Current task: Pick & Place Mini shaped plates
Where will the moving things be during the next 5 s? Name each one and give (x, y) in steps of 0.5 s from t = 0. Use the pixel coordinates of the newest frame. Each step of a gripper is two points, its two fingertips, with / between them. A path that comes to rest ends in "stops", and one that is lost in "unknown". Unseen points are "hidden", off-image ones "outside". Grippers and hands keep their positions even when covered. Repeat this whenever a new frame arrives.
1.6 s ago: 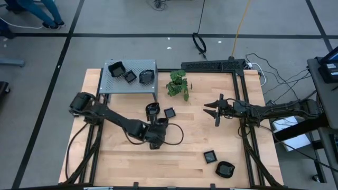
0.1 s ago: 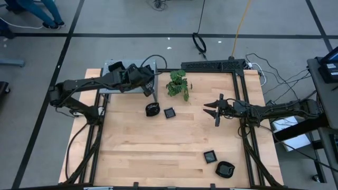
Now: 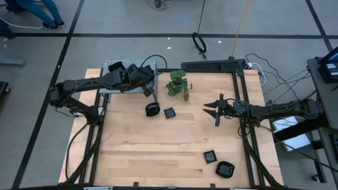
black rounded mini plate: (153, 109) (153, 109) (153, 109) (153, 109) (153, 110) (154, 111) (156, 113) (164, 109) (159, 80) (149, 74) (146, 75)
robot's left gripper: (148, 77)/(148, 77) (149, 76)/(152, 80) (155, 110)/(156, 116) (154, 113)/(155, 118) (151, 114)/(152, 119) (153, 112)/(154, 117) (156, 120)/(156, 120) (168, 122)/(169, 122) (158, 86)/(158, 87) (148, 75)/(149, 75) (147, 75)/(148, 76)

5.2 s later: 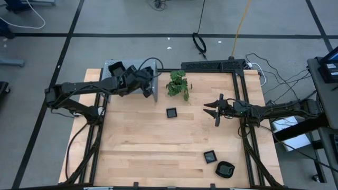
small black square plate: (172, 112) (172, 112) (172, 112) (172, 112) (172, 113) (172, 111) (171, 104) (143, 83) (132, 77) stops
robot's left gripper: (147, 75)/(149, 78) (155, 81)/(159, 87) (167, 112)/(168, 119) (170, 117)/(171, 123) (171, 113)/(172, 118) (172, 118)/(172, 118) (173, 109)/(173, 109) (146, 77)/(147, 78) (142, 78)/(142, 79) (136, 71)/(139, 73) (134, 70)/(140, 73)

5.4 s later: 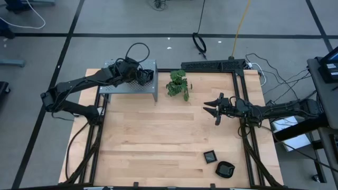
robot's left gripper: (138, 69)/(141, 71) (140, 70)/(140, 70) (137, 64)/(137, 65) (127, 67)/(127, 68) (128, 68)/(128, 68) (127, 69)/(127, 69) (129, 69)/(129, 69) (125, 67)/(127, 68) (135, 66)/(140, 69) (155, 93)/(157, 97) (165, 116)/(166, 121)
robot's right gripper: (204, 107)/(204, 103) (203, 107)/(204, 103) (204, 107)/(204, 103) (204, 107)/(204, 103) (204, 107)/(204, 103) (204, 107)/(204, 103) (204, 107)/(204, 103) (204, 107)/(204, 103) (204, 105)/(205, 101) (202, 113)/(203, 108) (207, 139)/(205, 133)

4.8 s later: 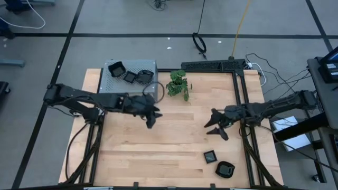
small black square plate: (210, 157) (210, 157) (210, 157) (209, 157) (190, 142) (164, 129) (160, 123) (160, 123) (160, 123) (160, 124) (160, 114)
robot's left gripper: (160, 109)/(162, 114) (169, 125)/(170, 130) (170, 130)/(171, 135) (170, 132)/(171, 137) (169, 132)/(170, 137) (168, 136)/(169, 141) (160, 135)/(161, 141) (160, 130)/(159, 136) (161, 125)/(161, 130) (162, 129)/(162, 129) (167, 124)/(167, 124)
robot's right gripper: (206, 132)/(204, 126) (208, 149)/(205, 143) (207, 156)/(205, 151) (205, 155)/(205, 155) (187, 138)/(187, 138) (158, 123)/(158, 123) (158, 119)/(158, 115) (181, 126)/(181, 122) (199, 128)/(199, 124) (202, 127)/(201, 123) (202, 127)/(201, 123)

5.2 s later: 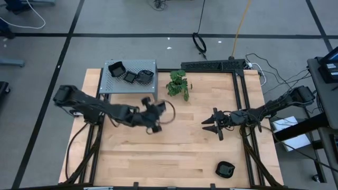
small black square plate: (161, 108) (132, 77) hidden hidden hidden hidden (128, 77) stops
black rounded mini plate: (225, 169) (225, 169) (225, 169) (225, 169) (225, 169) (225, 169) (225, 169) (223, 168) (214, 162) (205, 156) (184, 142)
robot's left gripper: (164, 111)/(164, 111) (138, 76)/(138, 76) (134, 73)/(134, 73) (132, 73)/(133, 74) (131, 73)/(135, 74) (149, 83)/(153, 85) (155, 98)/(158, 101) (156, 103)/(159, 106) (157, 106)/(159, 110) (156, 110)/(159, 114) (159, 111)/(160, 116)
robot's right gripper: (202, 127)/(201, 123) (202, 127)/(201, 123) (202, 127)/(201, 123) (202, 127)/(201, 123) (202, 127)/(201, 123) (202, 132)/(202, 127) (218, 163)/(216, 158) (222, 166)/(220, 162) (222, 166)/(221, 164) (210, 161)/(210, 161) (182, 134)/(182, 134)

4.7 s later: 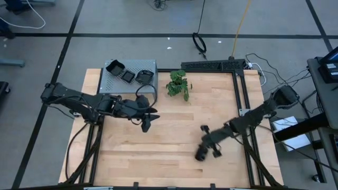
black rounded mini plate: (201, 154) (173, 134) (162, 121) (162, 119) (162, 119) (162, 119) (162, 119) (166, 115) (167, 97) (156, 75) (148, 74)
robot's left gripper: (158, 111)/(160, 116) (159, 111)/(160, 116) (159, 111)/(160, 116) (154, 113)/(155, 118) (154, 117)/(154, 123) (160, 123)/(159, 128) (162, 121)/(161, 126) (164, 123)/(164, 124) (174, 103)/(174, 103) (157, 76)/(158, 76) (149, 77)/(149, 77)
robot's right gripper: (198, 148)/(198, 148) (172, 126)/(172, 126) (161, 114)/(162, 113) (164, 112)/(164, 108) (186, 116)/(186, 112) (202, 116)/(202, 112) stops

